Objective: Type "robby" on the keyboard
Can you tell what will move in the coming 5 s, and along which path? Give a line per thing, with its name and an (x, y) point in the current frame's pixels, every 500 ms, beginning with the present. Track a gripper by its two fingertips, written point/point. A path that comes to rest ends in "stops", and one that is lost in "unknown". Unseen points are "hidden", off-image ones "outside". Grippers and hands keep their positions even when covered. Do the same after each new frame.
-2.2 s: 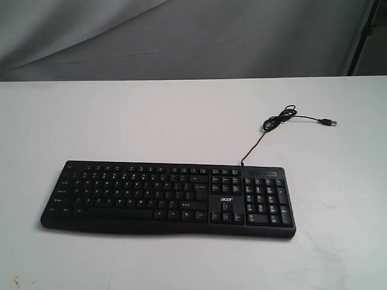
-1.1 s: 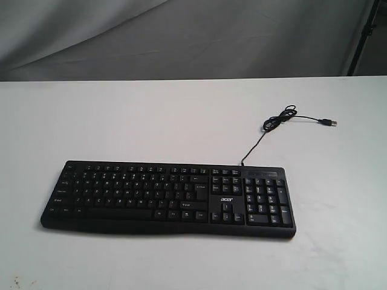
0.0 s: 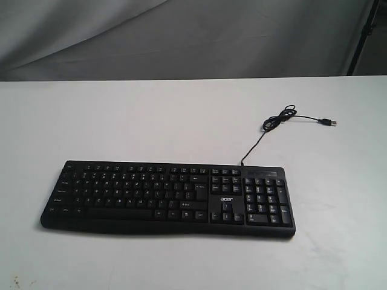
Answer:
robot's right gripper: outside (124, 90)/(124, 90) (99, 157)/(99, 157) (100, 171)/(100, 171) (99, 176)/(99, 176) (99, 176)/(99, 176) (100, 175)/(100, 175) (101, 176)/(101, 176) (102, 179)/(102, 179) (102, 179)/(102, 179) (104, 169)/(104, 169)

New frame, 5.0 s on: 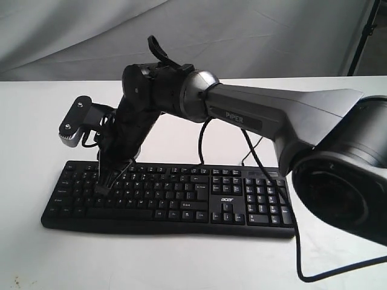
robot's right gripper: (104, 169)/(104, 169) (133, 168)/(133, 168) (149, 175)/(149, 175) (150, 177)/(150, 177) (150, 178)/(150, 178) (151, 179)/(151, 179) (152, 184)/(152, 184) (152, 183)/(152, 183) (148, 175)/(148, 175) (120, 192)/(120, 192) (111, 196)/(111, 196)

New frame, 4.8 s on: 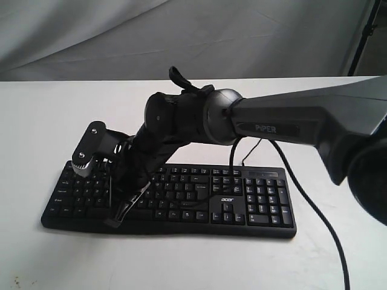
robot's right gripper: (110, 195)/(110, 195) (110, 195)/(110, 195) (112, 199)/(112, 199) (112, 198)/(112, 198) (113, 200)/(113, 200) (113, 200)/(113, 200) (112, 197)/(112, 197) (110, 193)/(110, 193) (114, 201)/(114, 201) (113, 199)/(113, 199) (116, 187)/(116, 187)

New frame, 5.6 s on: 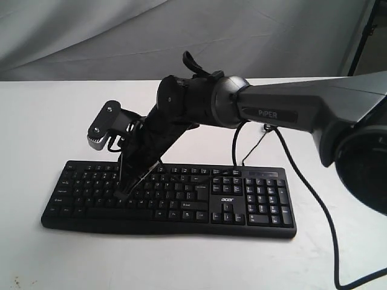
robot's right gripper: (120, 174)/(120, 174) (120, 179)/(120, 179) (120, 179)/(120, 179) (120, 179)/(120, 179) (120, 178)/(120, 178) (120, 178)/(120, 178) (121, 180)/(121, 180) (121, 182)/(121, 182) (113, 159)/(113, 159) (114, 117)/(114, 117) (193, 24)/(193, 24)

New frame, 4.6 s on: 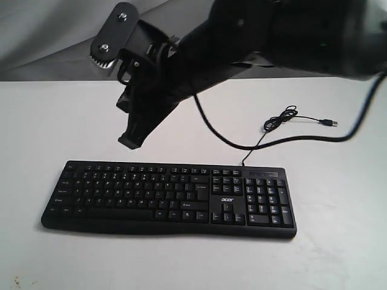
robot's right gripper: (120, 105)/(120, 105) outside outside outside outside outside outside outside outside outside outside

